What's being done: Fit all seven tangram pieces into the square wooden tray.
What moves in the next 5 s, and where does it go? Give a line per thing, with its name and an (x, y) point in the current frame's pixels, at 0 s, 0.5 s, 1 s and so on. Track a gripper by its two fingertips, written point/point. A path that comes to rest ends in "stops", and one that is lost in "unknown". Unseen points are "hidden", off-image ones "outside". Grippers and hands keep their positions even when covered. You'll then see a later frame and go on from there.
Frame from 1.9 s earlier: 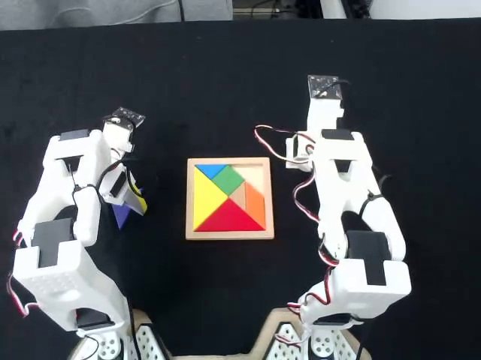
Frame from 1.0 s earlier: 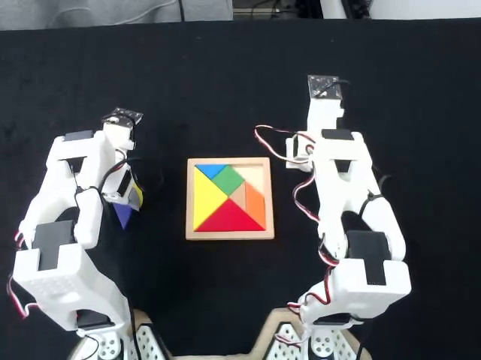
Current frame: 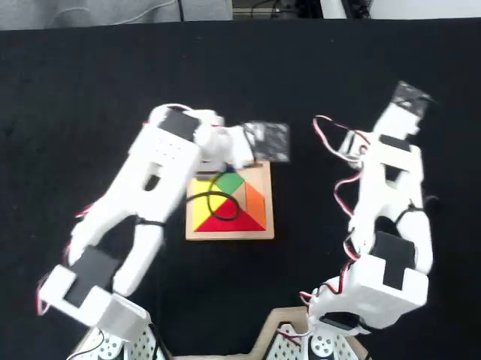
left gripper: (206, 182)/(204, 160) (249, 184)/(253, 163) (253, 187)/(253, 164) (217, 159)/(206, 134) (172, 134)/(136, 121) (138, 182)/(96, 178) (146, 207)/(103, 202) (145, 193)/(99, 191) (144, 190)/(98, 188) (143, 187)/(97, 186) (141, 184)/(95, 184)
right gripper: (362, 189)/(367, 191) (374, 193)/(380, 196) (374, 193)/(380, 196) (372, 192)/(378, 195) (361, 188)/(366, 190) (338, 184)/(344, 185) (324, 185)/(330, 185) (305, 187)/(311, 187) (300, 188)/(306, 188) (295, 190)/(301, 188) (290, 191)/(296, 189)

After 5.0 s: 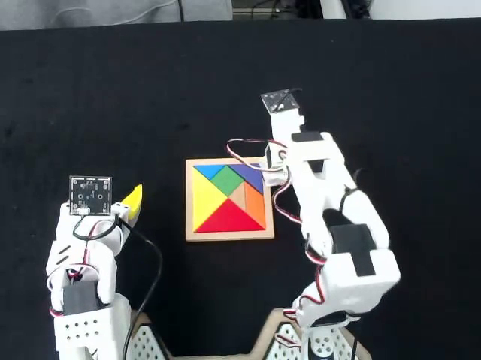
left gripper: (141, 184)/(95, 184) (132, 171)/(80, 175) (133, 176)/(75, 181) (113, 170)/(55, 180) (126, 163)/(82, 169) (143, 220)/(102, 218) (146, 239)/(106, 236) stops
right gripper: (290, 191)/(296, 189) (327, 170)/(334, 169) (349, 177)/(357, 177) (347, 184)/(354, 183) (319, 148)/(325, 148) (299, 185)/(306, 184) (303, 223)/(309, 222) (312, 237)/(318, 237) stops

